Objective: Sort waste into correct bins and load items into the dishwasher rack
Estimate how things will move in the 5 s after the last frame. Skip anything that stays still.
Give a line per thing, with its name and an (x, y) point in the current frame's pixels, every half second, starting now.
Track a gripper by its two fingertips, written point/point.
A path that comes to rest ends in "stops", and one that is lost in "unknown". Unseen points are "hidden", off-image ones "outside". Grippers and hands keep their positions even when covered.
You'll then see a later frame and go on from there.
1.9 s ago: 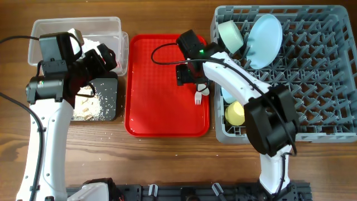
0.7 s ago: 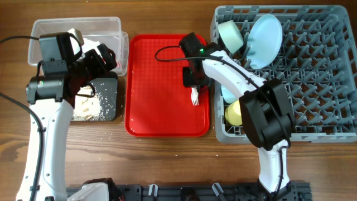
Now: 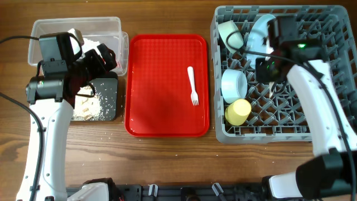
white plastic spoon: (270, 73) (260, 94) hidden hidden hidden (260, 94) stops
white plastic fork: (193, 86) (193, 86) (192, 85) (190, 85) (193, 80) (237, 57) (251, 90) (254, 113) stops
robot's right gripper: (268, 76)/(269, 76) (255, 81)/(269, 80) (183, 60)/(196, 59) (186, 83)/(195, 84) (188, 82)/(188, 82) (243, 56)/(244, 56) (268, 94)/(272, 95) (258, 65)/(283, 69) (256, 70)/(291, 75) (261, 77)/(295, 76) (254, 103)/(284, 102)

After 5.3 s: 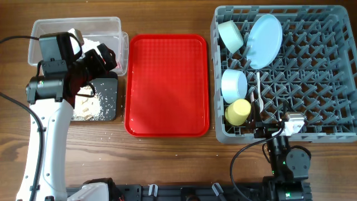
robot's left gripper: (89, 67)/(114, 54) (89, 67)/(114, 54) (87, 78)/(113, 70) (94, 97)/(124, 103) (97, 100)/(127, 106) (101, 105)/(129, 110) stops

